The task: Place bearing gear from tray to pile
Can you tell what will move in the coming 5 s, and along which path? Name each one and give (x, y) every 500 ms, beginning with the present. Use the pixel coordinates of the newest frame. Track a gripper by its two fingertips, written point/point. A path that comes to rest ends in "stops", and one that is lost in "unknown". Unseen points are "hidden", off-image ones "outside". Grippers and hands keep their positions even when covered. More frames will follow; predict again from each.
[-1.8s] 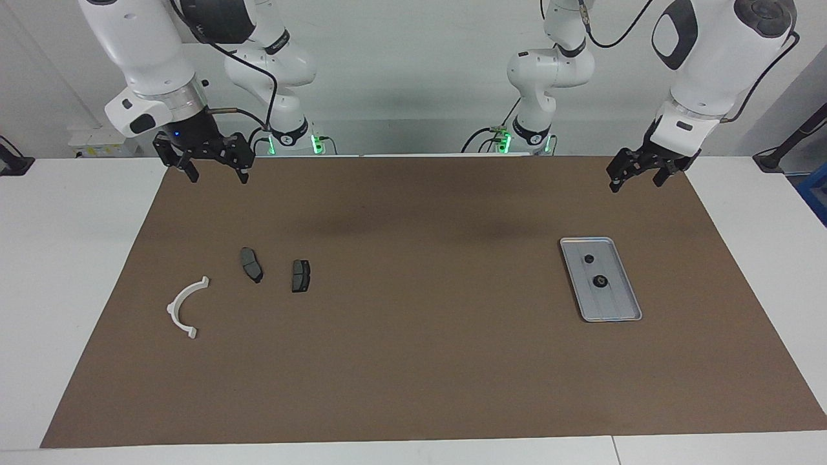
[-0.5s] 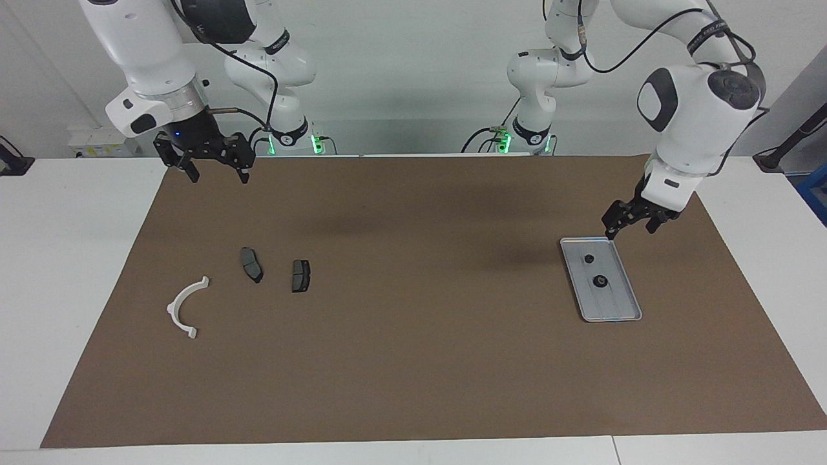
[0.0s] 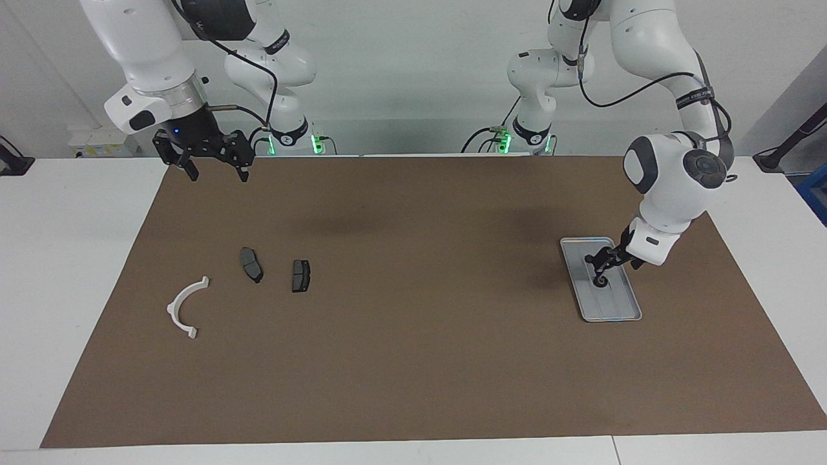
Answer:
larger black bearing gear: (600, 280) (600, 280) (600, 280) (600, 280) (600, 279) (539, 278) (468, 277) stops
robot's left gripper: (601, 273)/(634, 266) (592, 276)/(620, 269) (593, 280)/(614, 274) (593, 284)/(612, 279) (594, 284)/(605, 281) (555, 286)/(566, 282) (458, 280)/(468, 275) (457, 283)/(471, 276) (520, 267)/(552, 256) (586, 261)/(616, 256) (582, 261)/(602, 258)
robot's right gripper: (197, 178)/(243, 179) (198, 173)/(245, 174) (200, 171)/(247, 170) (203, 170)/(250, 170) (212, 169)/(259, 168) (210, 169)/(257, 168) (211, 169)/(258, 167) (223, 170)/(269, 168) (290, 189)/(331, 191) (365, 219)/(401, 227) (409, 241)/(443, 252)

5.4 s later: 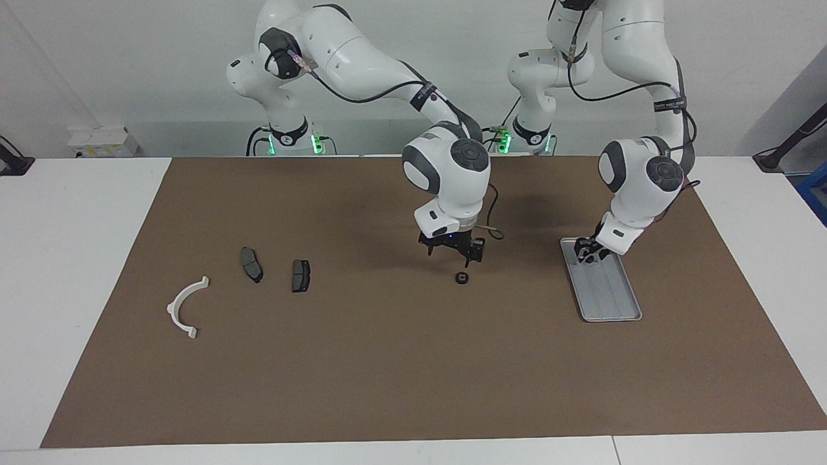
larger black bearing gear: (461, 278) (461, 278) (461, 278) (461, 278) (461, 278) (429, 272) (315, 271) (255, 299) (259, 323) (263, 330) (267, 332)
smaller black bearing gear: (589, 258) (589, 258) (592, 258) (597, 256) (598, 256) (591, 256) (516, 261) (454, 270) (446, 273) stops
robot's left gripper: (582, 261)/(602, 258) (583, 260)/(597, 258) (589, 259)/(597, 258) (597, 257)/(605, 256) (597, 257)/(605, 256) (598, 257)/(606, 255) (527, 263)/(534, 260) (442, 275)/(449, 272) (449, 278)/(465, 269) (595, 235)/(626, 221) (615, 208)/(649, 199)
robot's right gripper: (432, 255)/(466, 267) (446, 265)/(479, 275) (446, 272)/(476, 282) (448, 276)/(472, 285) (456, 279)/(468, 283) (435, 280)/(448, 285) (309, 259)/(326, 260) (241, 301)/(257, 299) (254, 324)/(269, 322) (259, 336)/(273, 334) (257, 331)/(285, 327)

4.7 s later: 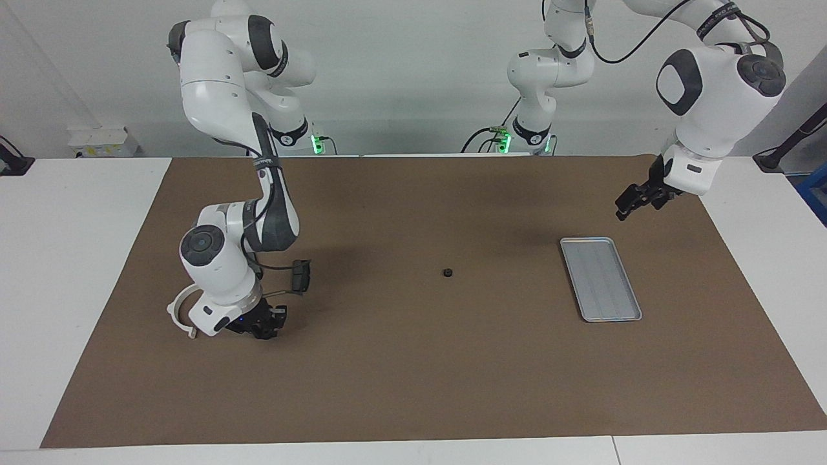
smaller black bearing gear: (447, 273) (447, 273) (447, 273) (447, 273) (447, 273) (447, 273) (447, 273) (445, 274) (403, 292) (346, 315) (307, 330)
robot's left gripper: (622, 217)/(655, 206) (621, 203)/(656, 194) (611, 201)/(648, 193) (610, 203)/(646, 195) (607, 201)/(644, 193) (594, 200)/(632, 194) stops
robot's right gripper: (259, 336)/(273, 334) (269, 310)/(308, 309) (388, 249)/(425, 258) (431, 254)/(465, 264) (437, 264)/(471, 273) (435, 271)/(467, 280) (439, 275)/(459, 280) (443, 278)/(452, 280) (393, 288)/(402, 290) (315, 324)/(325, 324) (301, 334)/(311, 333)

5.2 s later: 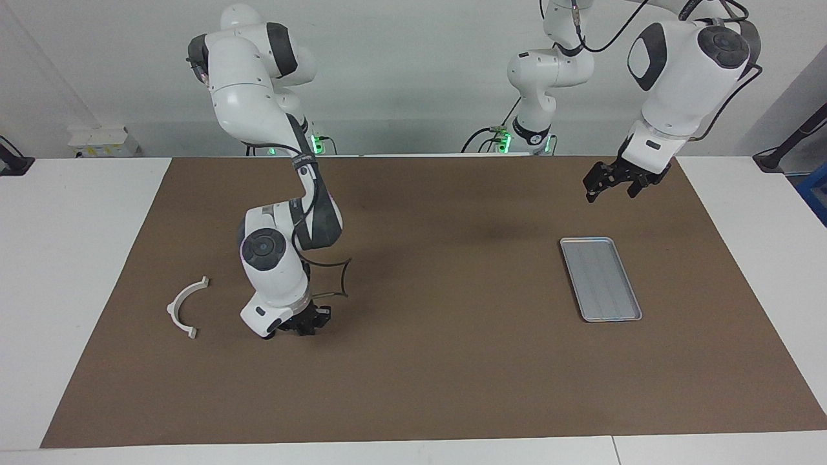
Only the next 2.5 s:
robot's right gripper: (302, 333)/(312, 332) (286, 332)/(322, 329) (265, 334)/(305, 331) (241, 318)/(283, 314) (213, 234)/(260, 231) (197, 178)/(244, 177)

